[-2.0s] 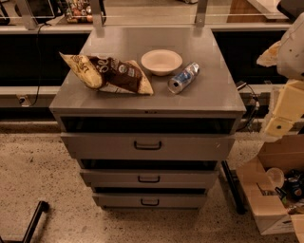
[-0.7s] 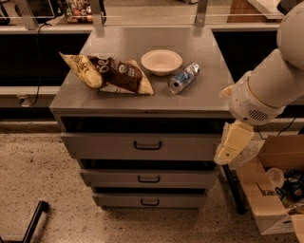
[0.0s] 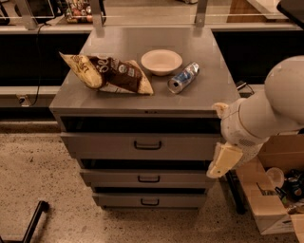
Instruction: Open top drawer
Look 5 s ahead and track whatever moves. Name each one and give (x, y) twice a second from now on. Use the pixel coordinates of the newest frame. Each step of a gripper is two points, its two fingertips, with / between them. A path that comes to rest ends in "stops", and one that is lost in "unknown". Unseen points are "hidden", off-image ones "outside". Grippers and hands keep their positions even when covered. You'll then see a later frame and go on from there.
grey top drawer: (148, 139) (148, 139) (148, 139) (148, 139) (148, 139) (148, 139) (148, 139) (148, 139) (147, 140) (147, 145) (147, 155)
robot gripper with yellow fingers: (214, 106)/(210, 175) (205, 107)/(207, 177) (199, 112)/(202, 179) (194, 121)/(200, 186) (195, 127)/(202, 188) (197, 128)/(203, 185) (196, 122)/(201, 175) (194, 124)/(197, 168) (191, 130)/(193, 164) (189, 137)/(190, 166) (186, 148)/(189, 177)

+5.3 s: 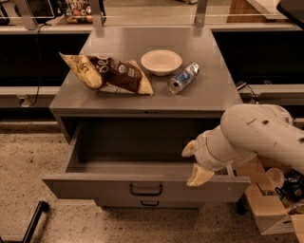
grey top drawer: (147, 162) (146, 165) (146, 165) (146, 165) (146, 165) (146, 165) (146, 165) (146, 167) (146, 173) (145, 175) (145, 177)
robot gripper with yellow fingers: (183, 155)/(189, 184) (180, 134)/(189, 184) (181, 121)/(190, 175) (181, 135)/(185, 158) (181, 156)/(182, 159) (179, 167)/(180, 170) (178, 173)/(180, 177) (178, 180)/(179, 183) (176, 189)/(178, 193) (171, 192)/(173, 196) (170, 189)/(171, 193)

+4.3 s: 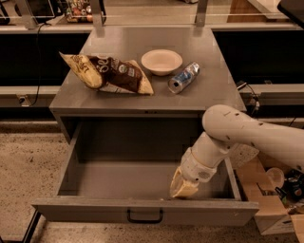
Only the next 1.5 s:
robot gripper with yellow fingers: (171, 193)/(173, 196) (170, 190)/(172, 194) (172, 176)/(174, 180) (175, 162)/(177, 166)

